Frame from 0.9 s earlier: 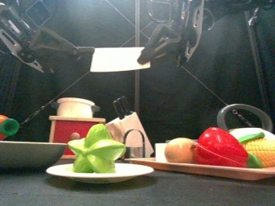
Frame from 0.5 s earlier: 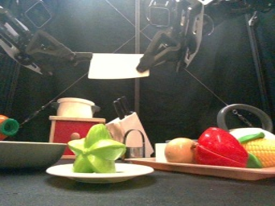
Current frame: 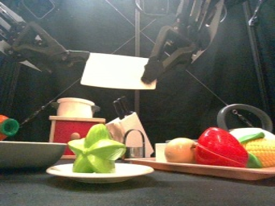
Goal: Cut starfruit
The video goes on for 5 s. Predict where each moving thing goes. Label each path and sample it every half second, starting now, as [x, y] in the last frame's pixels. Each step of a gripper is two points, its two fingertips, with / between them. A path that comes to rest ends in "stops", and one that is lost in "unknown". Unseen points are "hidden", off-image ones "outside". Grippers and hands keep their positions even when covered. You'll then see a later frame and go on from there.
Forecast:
toy cleaver with black handle: [113, 70] [107, 78] [102, 86] [97, 93] [95, 97] [94, 101] [93, 108] [93, 116] [93, 125] [93, 136] [95, 126]
left gripper: [70, 58]/[68, 55] [57, 68]/[56, 65] [44, 78]/[44, 74] [34, 86]/[35, 82] [32, 88]/[33, 83] [29, 89]/[31, 85] [27, 94]/[29, 90] [26, 100]/[28, 97] [24, 107]/[26, 103] [23, 115]/[25, 111] [29, 105]/[31, 101]
right gripper: [145, 82]/[148, 80] [143, 89]/[146, 87] [141, 96]/[144, 94] [139, 103]/[142, 100] [137, 108]/[141, 106] [135, 114]/[139, 111] [135, 122]/[139, 119] [137, 131]/[140, 128] [138, 141]/[141, 138] [139, 153]/[142, 150] [140, 148]/[144, 146]

